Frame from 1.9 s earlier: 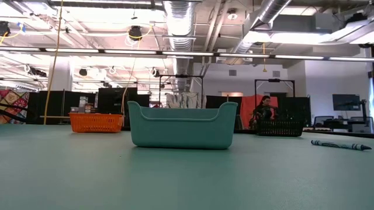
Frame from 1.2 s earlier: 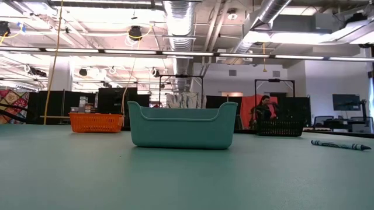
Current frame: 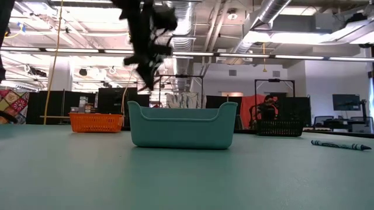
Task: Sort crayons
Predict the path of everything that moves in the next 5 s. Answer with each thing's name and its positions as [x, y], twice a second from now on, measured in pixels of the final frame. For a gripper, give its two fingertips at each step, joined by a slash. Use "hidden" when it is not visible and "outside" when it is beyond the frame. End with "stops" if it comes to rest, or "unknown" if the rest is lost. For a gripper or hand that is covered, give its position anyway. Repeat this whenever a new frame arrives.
orange crayon: [150, 85] [119, 107] hidden hidden hidden hidden hidden hidden hidden hidden hidden
teal crayon: [341, 145] [341, 145] [341, 145] [341, 145] [341, 145] [341, 145] [341, 145] [338, 143] [327, 132] [280, 84] [231, 57]
robot's left gripper: [153, 89]/[153, 89] [125, 108]/[125, 108] [114, 108]/[114, 108] [108, 115]/[107, 116] [106, 112]/[105, 114] [117, 90]/[117, 93] [130, 72]/[130, 72] [134, 62]/[131, 60] [134, 41]/[128, 37] outside [143, 10]/outside
robot's right gripper: outside outside outside outside outside [366, 135]/outside [325, 137]/[342, 135] [327, 156]/[339, 155] [333, 147]/[333, 147] [277, 93]/[277, 93] [215, 18]/[215, 18]

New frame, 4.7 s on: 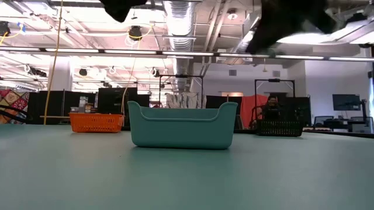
teal crayon: [251, 56] [217, 58] [191, 67] hidden hidden hidden hidden hidden hidden hidden hidden
orange crayon: hidden hidden hidden hidden hidden hidden hidden hidden [373, 143] [362, 137] [312, 98]
robot's left gripper: outside [130, 10]/outside outside outside [43, 6]/outside [43, 3]/outside outside outside [81, 12]/outside [84, 1]/outside [84, 1]/outside
robot's right gripper: [253, 58]/[253, 58] [196, 21]/[196, 21] [177, 65]/[177, 65] [173, 73]/[176, 75] [211, 89]/[219, 92] [350, 89]/[362, 83] outside outside outside outside [323, 101]/[323, 101]

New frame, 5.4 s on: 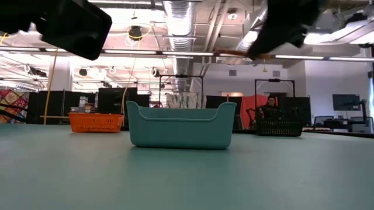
orange crayon: [244, 54] [192, 20] hidden hidden hidden hidden hidden hidden hidden hidden hidden
robot's left gripper: [93, 17]/outside outside outside outside outside outside outside outside outside [158, 41]/[158, 42] [128, 91]/[128, 92]
robot's right gripper: [253, 58]/[253, 58] [199, 27]/[199, 27] outside outside outside outside outside outside outside [203, 40]/[208, 41] [225, 73]/[228, 73]

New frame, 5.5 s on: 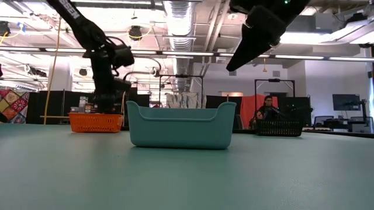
robot's left gripper: [110, 114]/[110, 115] [101, 114]/[100, 116] [117, 103]/[117, 105] [140, 70]/[140, 71] [144, 45]/[140, 43] [145, 36]/[141, 34] [125, 20]/[120, 16] [117, 29]/[112, 25] [116, 42]/[112, 38] [111, 55]/[107, 52] [106, 59]/[102, 56]
robot's right gripper: [229, 70]/[231, 70] [229, 70]/[231, 70] [230, 71]/[232, 69] [226, 65]/[227, 61] [231, 33]/[230, 33] [241, 27]/[239, 30] [252, 30]/[251, 35] [261, 37]/[260, 43] [272, 58]/[272, 63] [275, 64]/[275, 65] [282, 71]/[280, 72]

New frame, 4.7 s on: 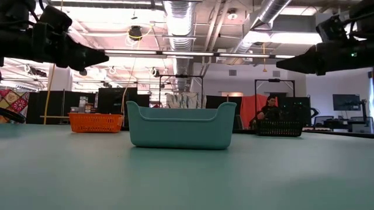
robot's left gripper: [108, 58]/[104, 56] [104, 61]/[100, 58] [104, 63]/[99, 61] [101, 58]/[94, 56] [102, 60]/[95, 57] [100, 73]/[93, 72] stops
robot's right gripper: [277, 65]/[276, 65] [286, 68]/[284, 70] [289, 64]/[286, 67] [295, 61]/[289, 65] stops

